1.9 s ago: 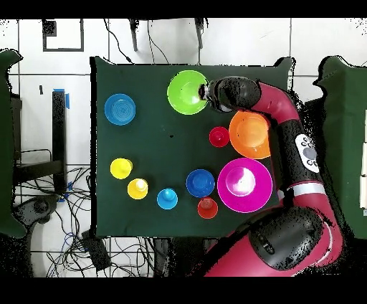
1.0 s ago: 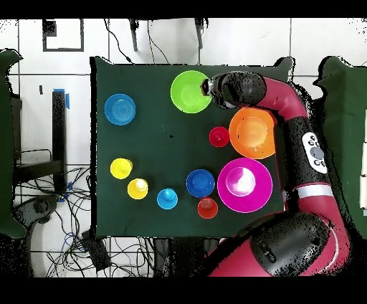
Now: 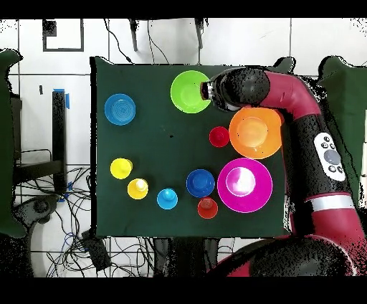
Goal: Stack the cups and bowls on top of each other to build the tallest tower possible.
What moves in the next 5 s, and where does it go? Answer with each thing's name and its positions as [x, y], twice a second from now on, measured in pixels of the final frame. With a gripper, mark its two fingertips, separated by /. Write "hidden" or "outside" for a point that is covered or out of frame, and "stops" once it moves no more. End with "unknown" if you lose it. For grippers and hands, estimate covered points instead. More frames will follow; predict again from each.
gripper: [205, 89]/[216, 88] [203, 99]/[215, 96] [198, 107]/[209, 104] [197, 119]/[208, 116] [209, 128]/[220, 125] [218, 129]/[229, 127] [214, 131]/[225, 129] [211, 133]/[222, 131] [211, 132]/[222, 130] [211, 135]/[222, 133] [217, 140]/[229, 139]

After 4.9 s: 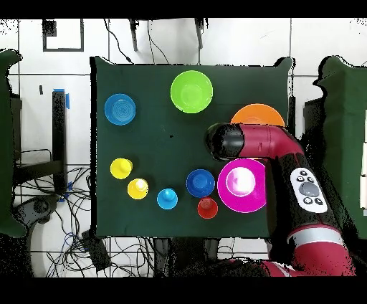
gripper: [217, 140]/[229, 139] [228, 143]/[239, 143] [230, 143]/[242, 143] [231, 143]/[242, 143] [230, 145]/[242, 145] [222, 154]/[234, 153] [200, 150]/[211, 148] [186, 148]/[197, 145] [199, 147]/[210, 145] [209, 146]/[220, 145] [215, 147]/[215, 147]

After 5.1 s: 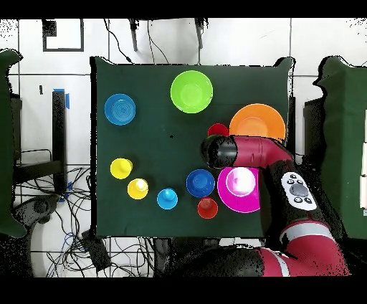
gripper: [215, 147]/[215, 147] [213, 148]/[213, 148] [208, 149]/[218, 148] [208, 148]/[219, 147] [211, 144]/[222, 144] [212, 140]/[223, 139] [210, 137]/[222, 136] [209, 135]/[220, 134] [209, 133]/[221, 132] [212, 128]/[223, 127] [213, 126]/[224, 125]

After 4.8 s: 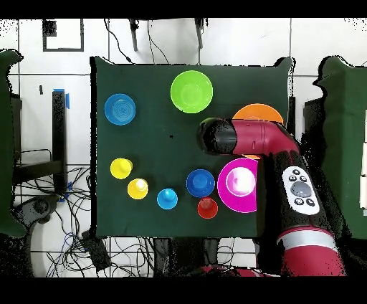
gripper: [212, 126]/[224, 125] [212, 125]/[224, 124] [206, 124]/[217, 123] [200, 123]/[211, 122] [201, 126]/[212, 125] [202, 130]/[213, 129] [204, 135]/[214, 134] [211, 136]/[211, 136] [211, 135]/[211, 135] [214, 129]/[214, 129] [209, 120]/[209, 120]

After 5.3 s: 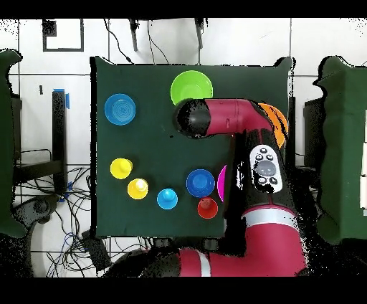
gripper: [202, 113]/[202, 113] [188, 102]/[188, 102] [185, 95]/[185, 95] [189, 95]/[189, 95] [189, 101]/[189, 101] [188, 102]/[188, 102] [189, 97]/[189, 97] [188, 95]/[188, 95] [187, 94]/[187, 94] [186, 90]/[186, 90] [187, 86]/[187, 86]

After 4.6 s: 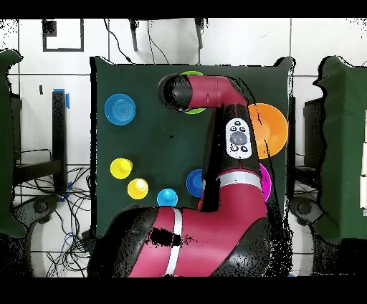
gripper: [186, 88]/[186, 88] [187, 86]/[187, 86] [190, 87]/[190, 87] [193, 87]/[193, 87] [191, 88]/[191, 88] [184, 92]/[184, 92] [183, 97]/[183, 97] [188, 100]/[188, 100] [186, 100]/[196, 100] [186, 99]/[197, 98] [186, 93]/[197, 92]

